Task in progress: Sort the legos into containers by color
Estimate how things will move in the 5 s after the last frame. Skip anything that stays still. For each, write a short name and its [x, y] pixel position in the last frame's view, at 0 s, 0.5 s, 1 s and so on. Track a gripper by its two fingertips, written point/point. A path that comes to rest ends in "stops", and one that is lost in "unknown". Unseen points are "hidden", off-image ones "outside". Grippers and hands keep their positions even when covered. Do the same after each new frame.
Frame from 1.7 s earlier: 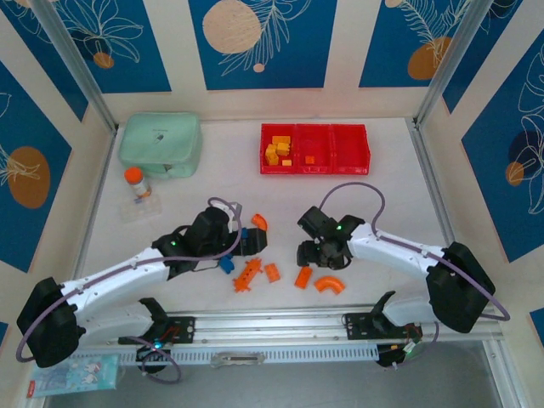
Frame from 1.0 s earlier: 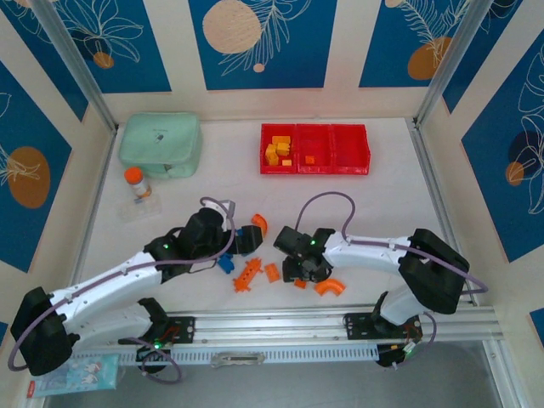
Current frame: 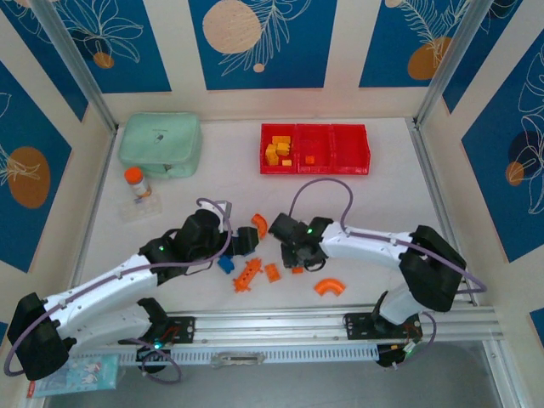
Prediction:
long orange brick: [298, 263] [307, 196] [310, 153] [306, 153] hidden [306, 153] stops
orange arch brick: [330, 286] [330, 286] [330, 286] [330, 286] [330, 286] [330, 286] [330, 286] [328, 284] [325, 282] [321, 265] [312, 189]
robot's left gripper: [229, 233]/[255, 234] [224, 218]/[252, 218] [226, 206]/[252, 203] [228, 205]/[253, 202] [232, 216]/[256, 215] [239, 232]/[265, 233] [237, 240]/[262, 240] [237, 240]/[262, 240] [236, 240]/[261, 239] [234, 238]/[260, 238] [230, 222]/[255, 219]
robot's right gripper: [293, 259]/[302, 258] [308, 180]/[317, 181] [307, 140]/[318, 140] [303, 143]/[320, 143] [306, 185]/[328, 185] [313, 247]/[335, 246] [317, 282]/[335, 284] [318, 281]/[331, 283] [319, 280]/[322, 281] [319, 270]/[319, 270] [310, 190]/[310, 190]

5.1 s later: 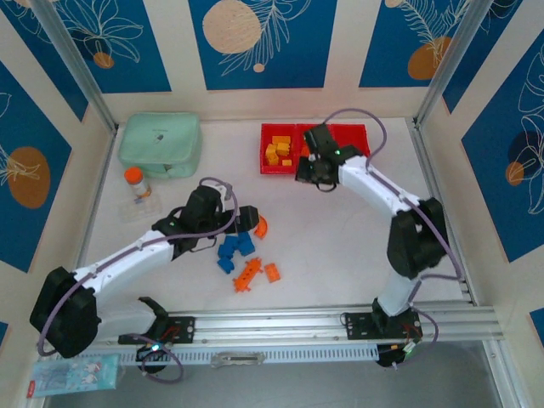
orange arch brick: [309, 172] [311, 140] hidden hidden [311, 144] stops
orange arch brick: [260, 225] [260, 225] [260, 225] [260, 225] [260, 225] [260, 225] [260, 225] [262, 225] [279, 206] [315, 161] [314, 153]
robot's left gripper: [230, 218]/[255, 215] [226, 208]/[250, 202] [226, 206]/[250, 200] [217, 216]/[240, 211] [205, 231]/[229, 226] [202, 235]/[226, 228] [201, 235]/[225, 228] [201, 236]/[225, 229] [205, 234]/[229, 228] [225, 227]/[250, 223] [237, 212]/[262, 208]
robot's right gripper: [307, 176]/[307, 176] [307, 141]/[310, 141] [299, 149]/[309, 149] [284, 191]/[299, 189] [257, 221]/[279, 218] [253, 228]/[275, 223] [255, 224]/[272, 221] [261, 223]/[270, 220] [272, 208]/[281, 207] [315, 158]/[325, 158] [313, 136]/[327, 136]

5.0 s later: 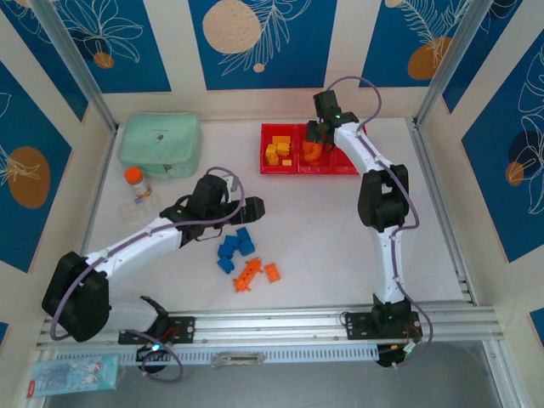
short orange brick: [272, 273] [272, 273] [272, 273] [272, 273] [272, 273] hidden hidden hidden [320, 158] hidden hidden
robot's left gripper: [237, 212]/[262, 208] [234, 208]/[259, 204] [215, 223]/[240, 221] [206, 238]/[232, 234] [205, 239]/[230, 236] [206, 240]/[231, 236] [211, 238]/[236, 233] [225, 221]/[250, 217] [236, 209]/[261, 204] [234, 202]/[259, 197] [216, 217]/[241, 212]
robot's right gripper: [313, 136]/[327, 136] [302, 149]/[323, 149] [282, 204]/[304, 200] [271, 256]/[294, 249] [266, 274]/[285, 266] [274, 273]/[284, 270] [284, 244]/[292, 242] [311, 172]/[319, 172] [311, 146]/[325, 146] [299, 161]/[318, 161] [281, 204]/[305, 200]

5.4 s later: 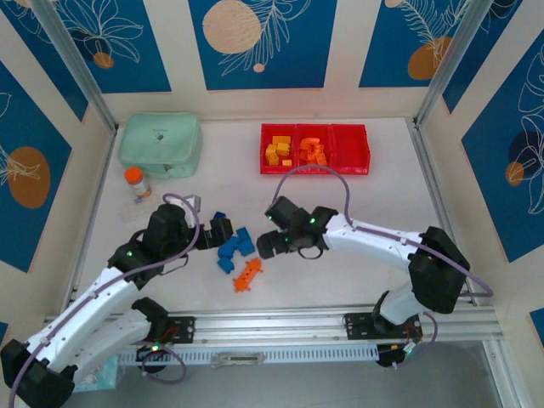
orange lego car chassis: [247, 275] [247, 275] [247, 275] [255, 277] [264, 278] [268, 278] [279, 257] [294, 211] [308, 157] [312, 143] hidden
robot's left gripper: [205, 229]/[230, 225] [195, 238]/[221, 232] [187, 240]/[214, 234] [187, 240]/[214, 234] [188, 240]/[214, 234] [188, 240]/[214, 234] [191, 239]/[217, 232] [208, 224]/[234, 219] [222, 204]/[247, 199] [223, 192]/[248, 186] [212, 196]/[237, 190]
robot's right gripper: [266, 248]/[292, 239] [252, 277]/[280, 266] [238, 270]/[267, 263] [243, 274]/[273, 266] [262, 279]/[284, 273] [265, 275]/[275, 272] [272, 260]/[281, 258] [298, 208]/[307, 208] [306, 153]/[314, 154] [307, 132]/[323, 133] [289, 154]/[308, 154]

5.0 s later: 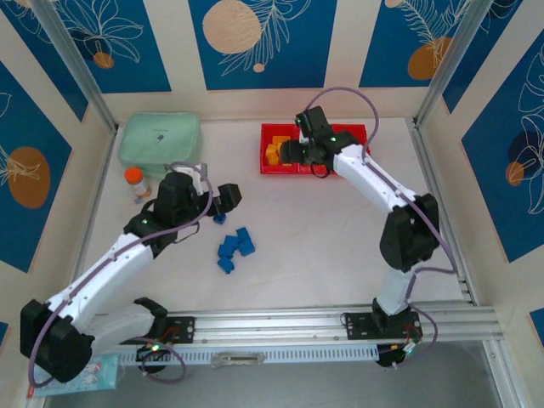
small blue brick: [219, 218] hidden hidden hidden hidden hidden hidden hidden [351, 147] hidden [343, 149]
robot's left gripper: [212, 196]/[237, 190] [190, 220]/[217, 214] [182, 229]/[209, 222] [177, 235]/[205, 228] [177, 235]/[205, 227] [181, 231]/[208, 224] [205, 219]/[231, 213] [241, 201]/[266, 199] [249, 192]/[275, 190] [239, 193]/[265, 192] [204, 221]/[231, 219]
robot's right gripper: [288, 155]/[308, 155] [249, 209]/[270, 202] [220, 221]/[238, 209] [215, 222]/[231, 210] [218, 218]/[226, 212] [227, 208]/[233, 203] [291, 174]/[299, 173] [341, 149]/[349, 151] [346, 140]/[360, 143] [324, 154]/[344, 156] [283, 211]/[304, 206]

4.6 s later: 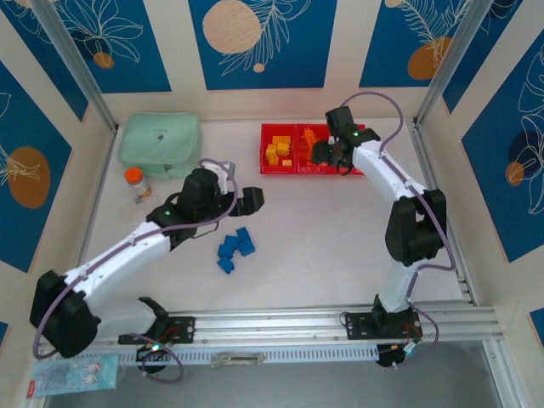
square blue brick: [246, 247] [246, 247] hidden hidden hidden hidden hidden hidden [350, 143] [352, 158] hidden
robot's left gripper: [235, 195]/[261, 194] [200, 223]/[227, 222] [190, 236]/[218, 231] [187, 238]/[215, 232] [187, 238]/[215, 232] [189, 238]/[217, 233] [208, 222]/[235, 218] [238, 200]/[263, 198] [250, 181]/[274, 179] [252, 181]/[275, 177] [232, 187]/[256, 185]
robot's right gripper: [319, 158]/[340, 160] [278, 218]/[299, 212] [250, 251]/[272, 241] [240, 252]/[262, 242] [244, 249]/[260, 242] [253, 243]/[263, 239] [293, 201]/[304, 200] [339, 155]/[350, 158] [348, 140]/[360, 144] [346, 138]/[363, 143] [313, 154]/[334, 157]

